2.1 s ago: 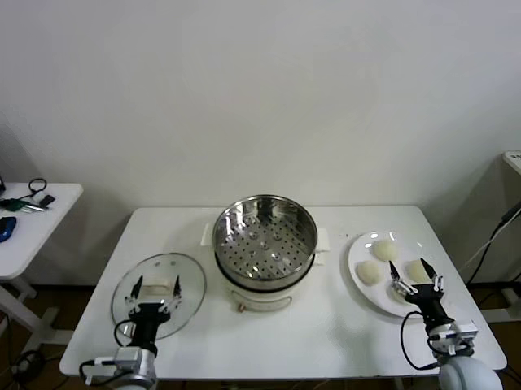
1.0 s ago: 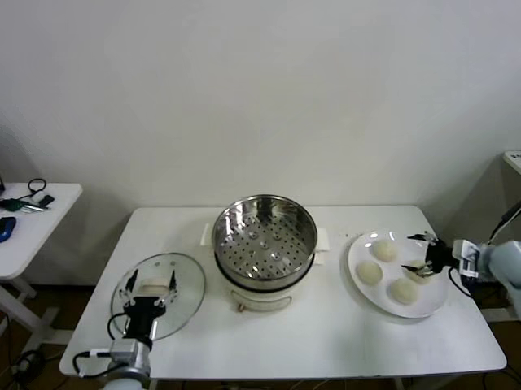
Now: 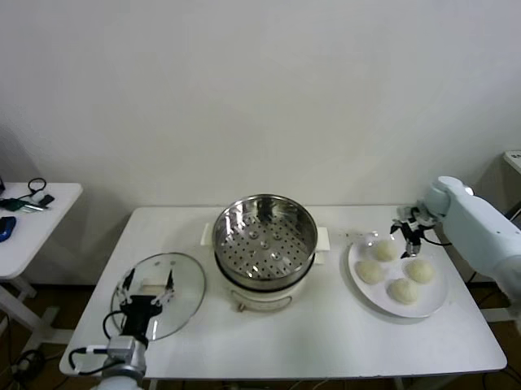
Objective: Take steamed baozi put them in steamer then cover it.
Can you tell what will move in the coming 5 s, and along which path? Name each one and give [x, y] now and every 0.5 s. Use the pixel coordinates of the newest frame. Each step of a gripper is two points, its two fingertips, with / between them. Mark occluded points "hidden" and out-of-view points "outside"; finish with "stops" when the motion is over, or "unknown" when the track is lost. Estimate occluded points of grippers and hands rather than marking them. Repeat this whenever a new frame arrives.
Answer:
white baozi: [385, 250] [385, 250] [385, 250] [385, 250] [373, 225] [361, 200] [327, 193] [279, 197] [263, 217] [262, 226] [263, 226]
robot's left gripper: [135, 267]/[172, 269] [133, 268]/[169, 270] [130, 271]/[167, 273] [131, 272]/[167, 274] [129, 274]/[166, 275] [129, 278]/[166, 280] [130, 281]/[167, 283] [129, 281]/[166, 283] [126, 289]/[162, 290] stops
robot's right gripper: [394, 237]/[404, 261] [387, 239]/[398, 263] [386, 242]/[396, 263] [388, 243]/[397, 263] [387, 235]/[397, 254] [362, 194]/[377, 212] [298, 170]/[321, 182] [261, 196]/[287, 198] [253, 221]/[278, 219] [252, 227]/[278, 224] [254, 219]/[283, 217]

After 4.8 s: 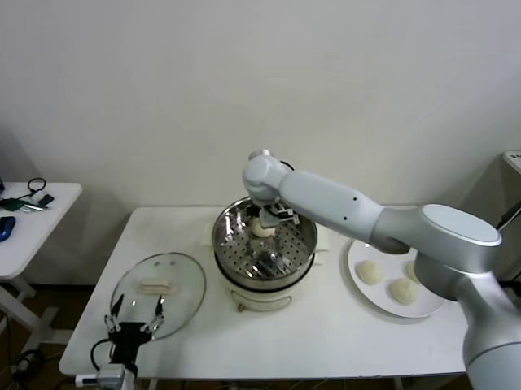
white baozi: [370, 272] [370, 272] [370, 272] [370, 272] [370, 272] [370, 272] [370, 272] [370, 268] [370, 258] [341, 211] [296, 198]
robot's left gripper: [124, 293]/[161, 294] [124, 291]/[161, 292] [125, 291]/[163, 292] [125, 293]/[163, 295] [124, 296]/[161, 297] [124, 298]/[162, 300] [125, 300]/[162, 302] [126, 301]/[164, 302] [133, 297]/[171, 299] [140, 292]/[177, 295] [146, 291]/[183, 294]
robot's right gripper: [252, 225]/[280, 221] [268, 205]/[299, 209] [327, 194]/[348, 218] [372, 222]/[383, 249] [377, 252]/[387, 278] [371, 261]/[380, 286] [371, 264]/[379, 288] [371, 264]/[378, 286] [369, 246]/[376, 268] [342, 196]/[349, 218] [288, 189]/[292, 212]

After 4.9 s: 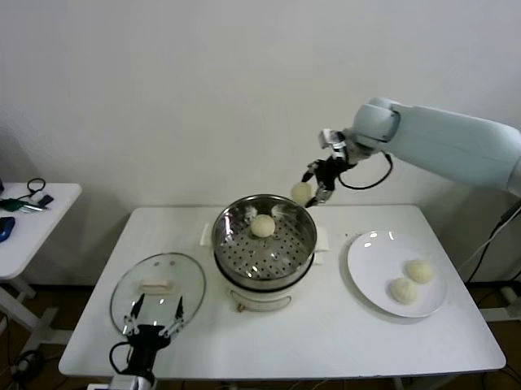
white baozi: [303, 193] [270, 217] [244, 238] [242, 245] stops
white baozi: [404, 291] [404, 291] [404, 291] [404, 291] [404, 291] [404, 291] [404, 291] [404, 291] [404, 291] [402, 285] [391, 255]
robot's left gripper: [146, 292]/[183, 295] [144, 288]/[181, 291] [141, 287]/[178, 290] [141, 287]/[177, 290] [140, 285]/[176, 288] [138, 284]/[175, 286] [134, 287]/[171, 289] [133, 291]/[170, 293] stops
robot's right gripper: [299, 187]/[303, 211] [258, 204]/[261, 228] [246, 233]/[251, 257] [245, 234]/[251, 261] [273, 212]/[280, 239] [347, 218]/[357, 246] [398, 256]/[412, 285] [409, 276]/[424, 304] [401, 279]/[415, 306] [404, 283]/[415, 304] [395, 259]/[411, 278]

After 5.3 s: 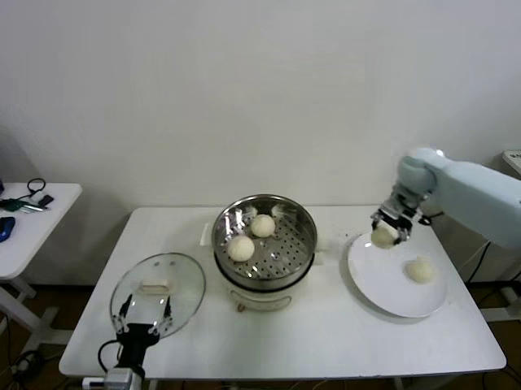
white baozi: [384, 236] [333, 223] [285, 235] [274, 255] [270, 265] stops
robot's right gripper: [375, 230]/[396, 245] [323, 211]/[349, 218] [274, 238]/[301, 239] [264, 262]/[291, 261] [259, 266]/[290, 265] [263, 250]/[295, 250] [309, 204]/[336, 222] [379, 217]/[395, 244] [422, 251]/[435, 278] [428, 257]/[439, 284] [419, 259]/[430, 285]

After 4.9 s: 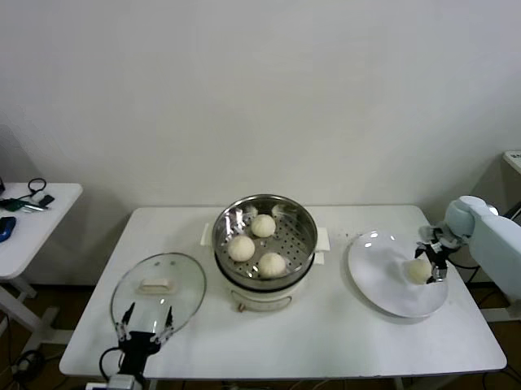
white baozi: [420, 271] [411, 256] [402, 241] [392, 227] [353, 224] [314, 221] [289, 233] [287, 241] stops
robot's left gripper: [136, 301]/[172, 304] [137, 300]/[173, 303] [140, 301]/[176, 305] [145, 299]/[181, 303] [157, 291]/[192, 297] [167, 281]/[202, 289] [166, 279]/[200, 288] [161, 281]/[196, 289] [160, 282]/[195, 289] [156, 283]/[191, 290] [151, 279]/[187, 286]
robot's right gripper: [420, 260]/[432, 286] [420, 262]/[431, 285] [420, 260]/[429, 281] [392, 222]/[398, 242] [343, 184]/[348, 205] [310, 203]/[315, 225] [293, 224]/[298, 246] [291, 232]/[295, 254] [290, 228]/[296, 254] [301, 206]/[307, 233] [321, 187]/[319, 217]

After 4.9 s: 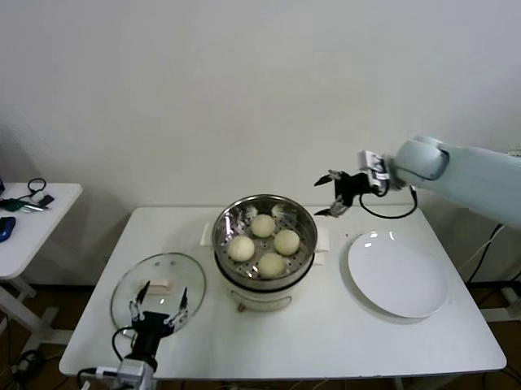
glass lid with white handle: [159, 296] [159, 296] [159, 296] [159, 296] [159, 296] [159, 296] [159, 296] [160, 295] [151, 293] [138, 289] [129, 271]
robot's left gripper: [152, 280]/[188, 286] [142, 275]/[179, 281] [134, 266]/[170, 276] [141, 259]/[162, 279] [155, 271]/[161, 293] [158, 264]/[160, 284] [159, 257]/[161, 277] [160, 262]/[162, 271] [157, 263]/[157, 265] [145, 256]/[145, 258] [127, 238]/[129, 240]
robot's right gripper: [318, 189]/[318, 219] [332, 183]/[320, 211] [357, 187]/[336, 208] [385, 214]/[358, 226] [397, 229]/[368, 239] [404, 234]/[375, 243] [402, 239]/[374, 248] [401, 241]/[373, 251] [403, 240]/[375, 250] [405, 237]/[376, 247] [402, 235]/[374, 245]

